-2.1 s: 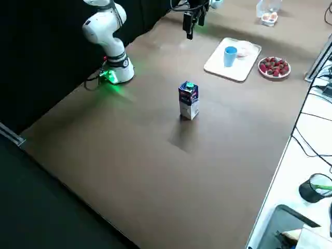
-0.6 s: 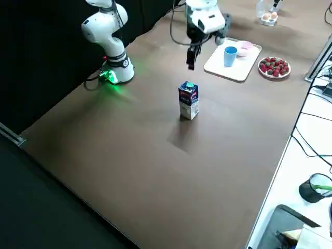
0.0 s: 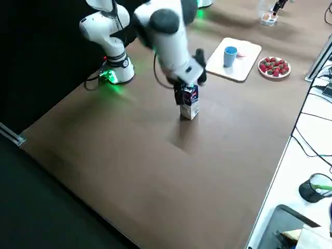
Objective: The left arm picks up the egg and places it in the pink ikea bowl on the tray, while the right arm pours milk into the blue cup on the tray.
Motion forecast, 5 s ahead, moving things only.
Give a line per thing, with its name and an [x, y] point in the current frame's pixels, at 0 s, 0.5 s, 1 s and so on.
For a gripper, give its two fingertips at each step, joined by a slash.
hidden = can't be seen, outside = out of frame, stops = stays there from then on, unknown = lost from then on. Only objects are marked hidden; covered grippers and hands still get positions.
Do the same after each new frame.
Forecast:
light brown egg: [273, 16] [273, 16] [273, 16] [273, 16] [273, 16] hidden hidden [258, 5] [253, 14] [247, 26] [242, 37]
left gripper: [179, 104]/[184, 90] [175, 107]/[169, 95] [170, 110]/[155, 100] [180, 114]/[164, 103] [190, 118]/[173, 106] [192, 115]/[176, 104] [195, 113]/[178, 103] [196, 112]/[179, 102] [196, 111]/[180, 102] stops
right gripper: [273, 15]/[276, 11] [272, 17]/[275, 12] [271, 19]/[273, 13] [271, 19]/[273, 14] [271, 19]/[273, 14] outside outside [257, 5]/[259, 2] [253, 15]/[255, 11] [247, 26]/[249, 22] [242, 38]/[244, 33]

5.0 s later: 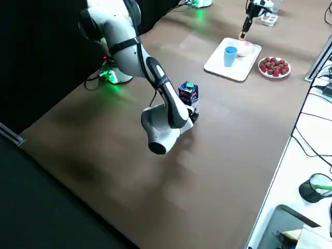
blue and white milk carton: [189, 101] [194, 96] [199, 92] [205, 82] [212, 68] [218, 57] [223, 53] [227, 50] stops
light brown egg: [242, 37] [242, 43] [243, 50] stops
left gripper: [196, 109]/[182, 103] [200, 104]/[187, 98] [204, 100]/[191, 94] [209, 89]/[197, 83] [215, 75]/[203, 67] [220, 63]/[209, 54] [224, 59]/[214, 50] [227, 56]/[218, 47] stops
right gripper: [242, 38]/[244, 33] [246, 39]/[248, 33] [250, 40]/[252, 34] outside outside outside outside outside outside outside outside

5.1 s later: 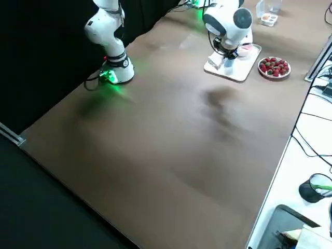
blue and white milk carton: [227, 50] [224, 50] [215, 62] [206, 74] [198, 85] [194, 91] [189, 97] [186, 100] [186, 101] [184, 102] [183, 103]
left gripper: [227, 57]/[217, 47] [225, 57]/[214, 48] [217, 70]/[206, 61] [209, 83]/[197, 76] [201, 96]/[189, 90] [197, 102]/[185, 96] [194, 108]/[181, 102] [191, 111]/[178, 105] [191, 112]/[178, 105] [192, 113]/[176, 105] [191, 115]/[173, 106]

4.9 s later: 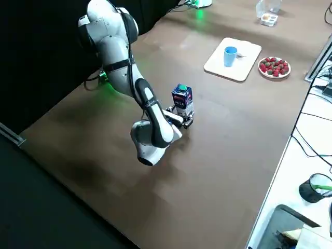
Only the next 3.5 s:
left gripper: [192, 114]/[174, 105] [188, 118]/[170, 108] [184, 122]/[166, 110] [182, 122]/[165, 109] [192, 108]/[174, 98] [201, 93]/[191, 83] [211, 78]/[208, 68] [221, 64]/[226, 52]

